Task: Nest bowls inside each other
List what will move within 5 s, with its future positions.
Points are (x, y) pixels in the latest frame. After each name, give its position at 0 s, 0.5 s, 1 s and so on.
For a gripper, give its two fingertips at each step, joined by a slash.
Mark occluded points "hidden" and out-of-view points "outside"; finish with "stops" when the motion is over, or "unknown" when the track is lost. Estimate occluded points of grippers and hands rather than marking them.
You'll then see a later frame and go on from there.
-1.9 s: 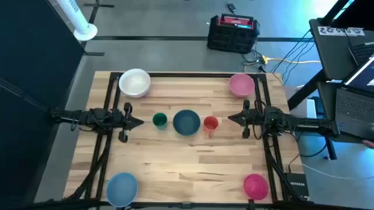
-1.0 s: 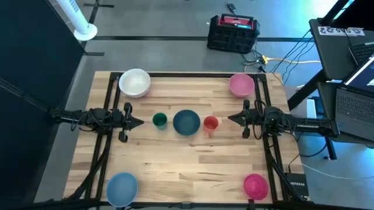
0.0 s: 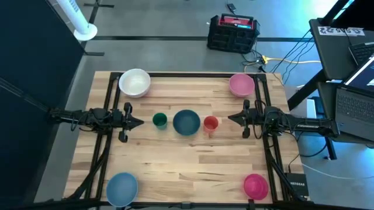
light pink bowl: (241, 85) (241, 85) (241, 85) (241, 85) (241, 85) (241, 85) (240, 85) (224, 86) (194, 99) (183, 114) (187, 120)
robot's left gripper: (144, 123)/(144, 123) (144, 119)/(144, 119) (142, 106)/(142, 106) stops
robot's right gripper: (228, 117)/(228, 117) (232, 104)/(232, 104) (258, 70)/(258, 70) (238, 72)/(240, 71) (232, 86)/(237, 82) (231, 90)/(236, 86) (232, 96)/(234, 93) (217, 93)/(217, 93) (194, 116)/(194, 116) (181, 126)/(181, 126) (183, 133)/(183, 133)

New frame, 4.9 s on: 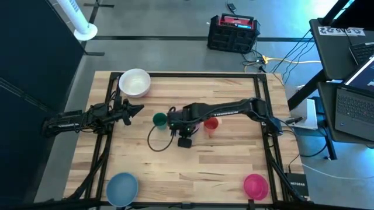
light blue bowl: (122, 190) (122, 190) (122, 190) (122, 190) (122, 190) (122, 190) (122, 190) (122, 190) (143, 168) (169, 141) (183, 125)
robot's left gripper: (144, 106)/(144, 106) (144, 106)/(144, 106) (144, 106)/(144, 106) (134, 109)/(134, 109) (149, 130)/(148, 132) (135, 166)/(133, 169) (125, 173)/(123, 176) (130, 173)/(128, 176) (133, 176)/(133, 177) (169, 141)/(169, 141) (185, 114)/(185, 114)
robot's right gripper: (183, 133)/(183, 133) (184, 130)/(185, 130) (183, 135)/(184, 130) (169, 127)/(169, 121) (196, 120)/(198, 113) (224, 124)/(227, 117) (229, 132)/(232, 126) (228, 132)/(232, 127) (229, 131)/(233, 125) (238, 149)/(241, 144) (241, 163)/(244, 158)

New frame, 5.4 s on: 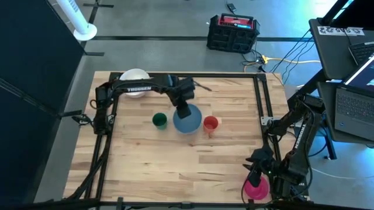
robot's left gripper: (186, 110)/(186, 110) (185, 111)/(185, 111) (185, 110)/(186, 112) (186, 107)/(187, 111) (182, 98)/(184, 104) (161, 85)/(164, 90) (143, 86)/(147, 91) (141, 86)/(144, 91) (142, 87)/(145, 92) (142, 93)/(145, 97) (141, 97)/(142, 97)

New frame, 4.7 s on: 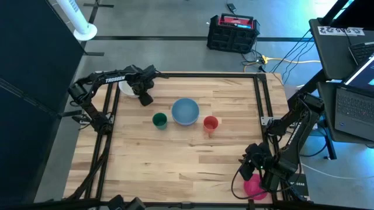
light blue bowl: (185, 111) (185, 111) (185, 111) (185, 111) (185, 111) (185, 111) (186, 109) (186, 106) (186, 99) stops
white bowl: (134, 83) (138, 82) (147, 88) (158, 100) (172, 130) (182, 137) (184, 139) (188, 135) (190, 129) stops
robot's left gripper: (142, 96)/(144, 99) (143, 97)/(143, 97) (151, 99)/(151, 100) (160, 120)/(160, 121) (172, 149)/(172, 150) (179, 155)/(179, 156) (181, 155)/(181, 156) (185, 151)/(185, 152) (188, 143)/(188, 144) (185, 146)/(184, 148) (185, 145)/(184, 150)

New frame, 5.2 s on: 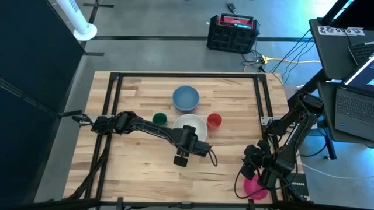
light blue bowl: (186, 99) (186, 99) (186, 99) (186, 99) (186, 99) (186, 99) (186, 97) (187, 92) (191, 101) (189, 121) (190, 125)
robot's left gripper: (187, 145)/(186, 149) (187, 118)/(186, 122) (182, 96)/(181, 100) (178, 99)/(176, 102) (182, 100)/(180, 104) (177, 105)/(174, 108) (181, 107)/(178, 110) (181, 102)/(180, 103) (184, 114)/(183, 115) (184, 134)/(184, 135) (181, 138)/(181, 139)
robot's right gripper: (242, 159)/(245, 155) (240, 158)/(243, 153) (234, 153)/(238, 150) (233, 153)/(236, 149) (232, 155)/(235, 151) (232, 155)/(235, 152) (233, 156)/(236, 152) (233, 156)/(236, 152) (235, 151)/(239, 147) stops

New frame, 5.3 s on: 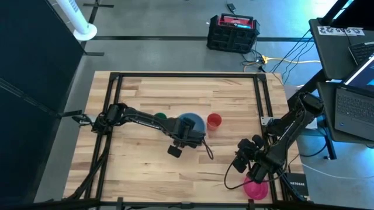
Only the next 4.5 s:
magenta bowl: (256, 187) (256, 187) (256, 187) (256, 187) (256, 187) (246, 188) (217, 154) (184, 118) (189, 127) (190, 128)
robot's left gripper: (185, 138)/(184, 140) (185, 135)/(183, 140) (174, 154)/(171, 160) (171, 158)/(168, 163) (173, 159)/(170, 165) (171, 159)/(169, 165) (165, 153)/(164, 160) (154, 152)/(154, 159) (146, 153)/(147, 160) (147, 153)/(148, 160)
robot's right gripper: (235, 152)/(238, 148) (235, 152)/(238, 148) (240, 175)/(239, 170) (259, 177)/(259, 173) (255, 176)/(255, 173) (246, 179)/(246, 179) (206, 151)/(206, 151) (186, 110)/(186, 109) (190, 118)/(190, 118) (192, 120)/(192, 120)

